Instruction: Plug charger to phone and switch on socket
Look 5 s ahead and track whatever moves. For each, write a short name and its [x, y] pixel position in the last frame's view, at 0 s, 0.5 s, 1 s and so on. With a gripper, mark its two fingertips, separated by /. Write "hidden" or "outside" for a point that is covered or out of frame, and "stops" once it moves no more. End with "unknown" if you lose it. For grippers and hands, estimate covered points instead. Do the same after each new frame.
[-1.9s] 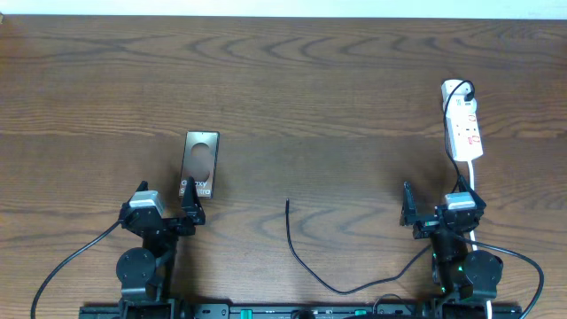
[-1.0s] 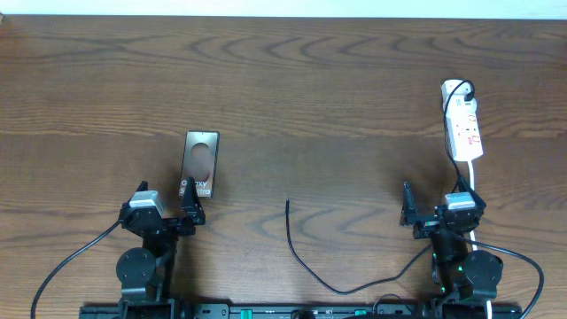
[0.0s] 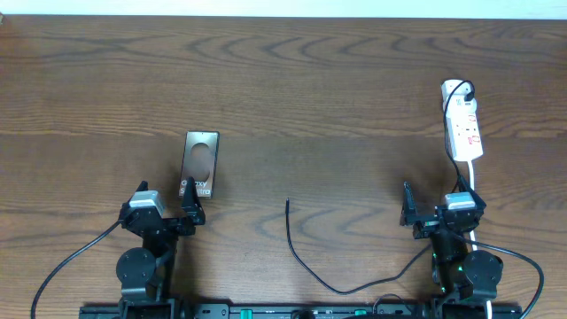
robot's left gripper: [149, 182]/[192, 180] [149, 182]/[192, 180] [148, 182]/[192, 180] [150, 180]/[193, 176] [156, 161]/[197, 155] [157, 162]/[198, 157] [156, 147]/[199, 144] [171, 138]/[211, 137] [175, 143]/[214, 141] [176, 147]/[214, 146] [178, 152]/[215, 151]

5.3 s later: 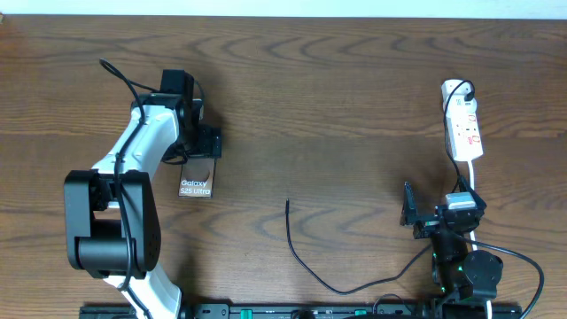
robot's left gripper: [178, 153]/[215, 152] [179, 158]/[216, 157] [181, 158]/[217, 158] [182, 164]/[218, 164] [182, 166]/[218, 166] [182, 164]/[218, 165] [182, 165]/[218, 167] stops

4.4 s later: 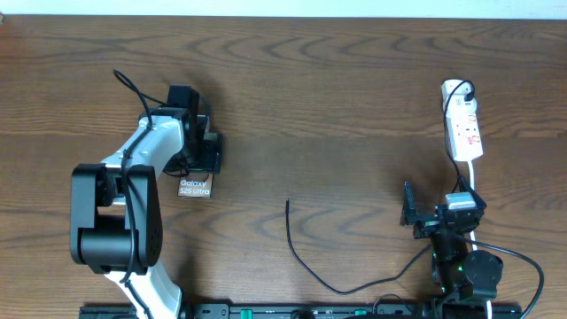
Galaxy smartphone: [198, 165] [198, 165] [198, 165] [198, 167] [216, 158] [247, 143] [271, 109] [273, 88] stops
robot's left gripper: [184, 167]/[215, 169] [185, 167]/[214, 169] [185, 167]/[214, 169] [184, 166]/[213, 168] [199, 161]/[226, 161] [242, 152]/[262, 146] [269, 115]/[276, 95] [272, 102]/[274, 71] stops

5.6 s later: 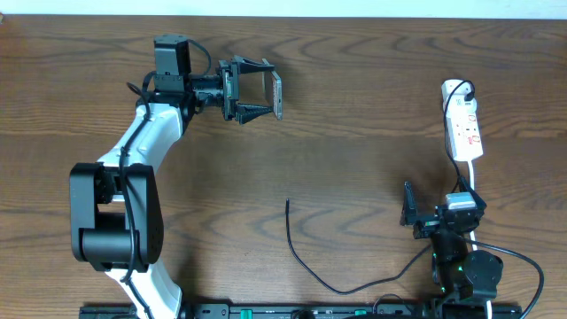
Galaxy smartphone: [273, 89] [273, 86] [273, 86] [273, 86] [273, 85] [273, 81] [283, 78] [307, 78] [319, 79] stops
robot's left gripper: [273, 104]/[273, 70] [273, 101]/[273, 68] [273, 101]/[273, 68] [273, 101]/[273, 68] [273, 101]/[273, 68] [271, 96]/[271, 64] [283, 91]/[287, 62] [305, 92]/[311, 64] [316, 96]/[322, 67] [322, 97]/[328, 67] [322, 97]/[329, 67]
robot's right gripper: [407, 184]/[456, 178] [407, 184]/[456, 178] [407, 184]/[456, 178] [408, 184]/[458, 178] [411, 181]/[460, 177] [394, 127]/[436, 121] [328, 112]/[358, 94] [310, 108]/[336, 91] [312, 94]/[339, 82] [311, 91]/[332, 82] [315, 89]/[329, 84]

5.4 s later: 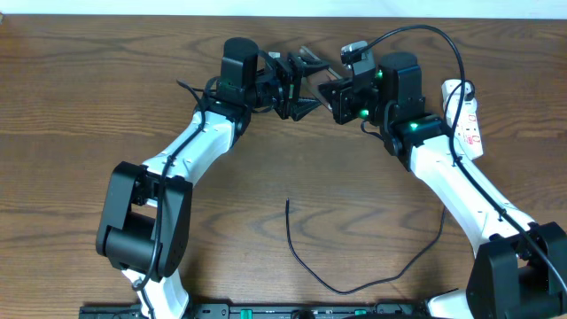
Galaxy smartphone: [321, 78] [317, 65] [313, 51] [297, 46] [286, 48] [286, 52] [288, 55] [204, 51] [193, 66] stops
robot's left gripper: [323, 97]/[329, 67] [320, 99]/[329, 64] [280, 84]/[283, 53] [266, 37]/[265, 9] [276, 35]/[275, 5] [275, 22]/[275, 20] [274, 21]/[274, 20] [178, 15]/[178, 14] [185, 33]/[185, 31] stops
robot's right gripper: [322, 86]/[324, 85] [322, 86]/[323, 86] [346, 52]/[347, 53] [307, 52]/[307, 52] [291, 53]/[291, 53] [289, 55]/[289, 55] [286, 36]/[286, 72] [282, 60]/[293, 89] [286, 170]/[325, 181] [274, 198]/[316, 201] [273, 203]/[306, 207]

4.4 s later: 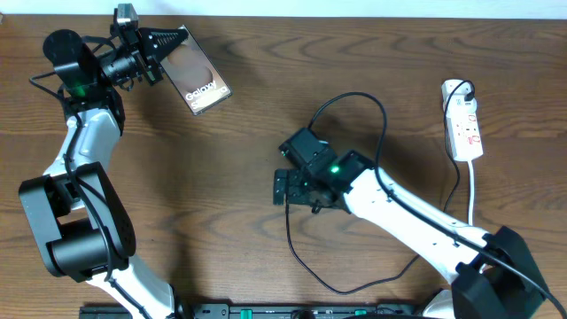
Galaxy smartphone: [194, 70] [194, 70] [195, 70] [195, 70] [194, 70] [204, 74] [222, 81] stops
black charger cable: [415, 259] [415, 259] [415, 259] [415, 259] [411, 254] [406, 245] [403, 234] [414, 247] [427, 263] stops
robot's left gripper: [187, 36]/[187, 34] [187, 36]/[187, 35] [187, 36]/[187, 35] [187, 36]/[187, 35] [187, 36]/[187, 35] [187, 33]/[186, 32] [228, 41]/[228, 40] stops
robot's right gripper: [278, 192]/[320, 196] [270, 204]/[306, 208] [276, 203]/[305, 206] [282, 212]/[295, 214] [284, 205]/[284, 205] [289, 147]/[289, 147] [271, 159]/[271, 159] [290, 165]/[290, 165] [335, 189]/[335, 189] [324, 183]/[331, 185] [328, 184]/[328, 184]

